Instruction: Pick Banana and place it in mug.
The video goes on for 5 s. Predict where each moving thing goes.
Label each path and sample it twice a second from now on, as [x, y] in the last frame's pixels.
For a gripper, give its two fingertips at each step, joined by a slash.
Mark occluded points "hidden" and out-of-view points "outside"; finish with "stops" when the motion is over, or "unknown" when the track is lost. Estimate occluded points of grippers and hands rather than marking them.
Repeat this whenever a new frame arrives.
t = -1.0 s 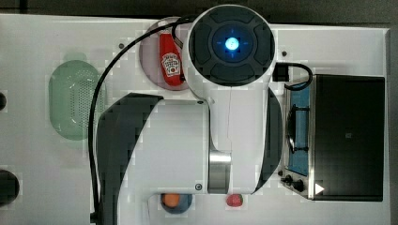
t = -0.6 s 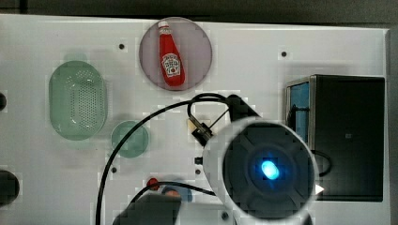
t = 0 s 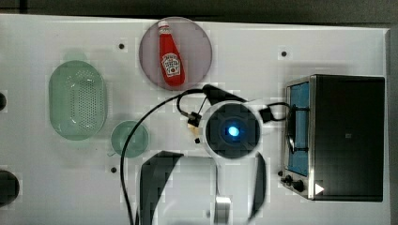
peeled yellow banana: [202, 129] hidden hidden hidden [210, 132] hidden hidden [142, 152] [127, 149] [134, 142] [133, 139]
gripper: [234, 138]/[202, 124] [219, 150]/[193, 155] [217, 133]/[195, 142] [212, 130]/[200, 136] [218, 134]/[207, 138] [227, 132]/[213, 137] [193, 133]/[179, 138] [144, 151]/[128, 155] [129, 149]/[115, 150] [138, 142]/[118, 143] [140, 137]/[111, 138]

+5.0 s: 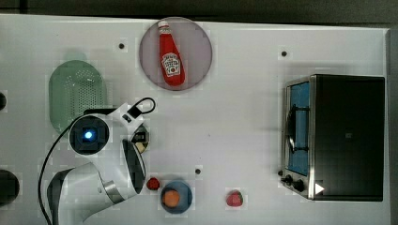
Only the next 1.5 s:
gripper: [139, 138]/[111, 139] [160, 126]/[127, 123] [227, 127]/[189, 111] [268, 154]/[236, 124]

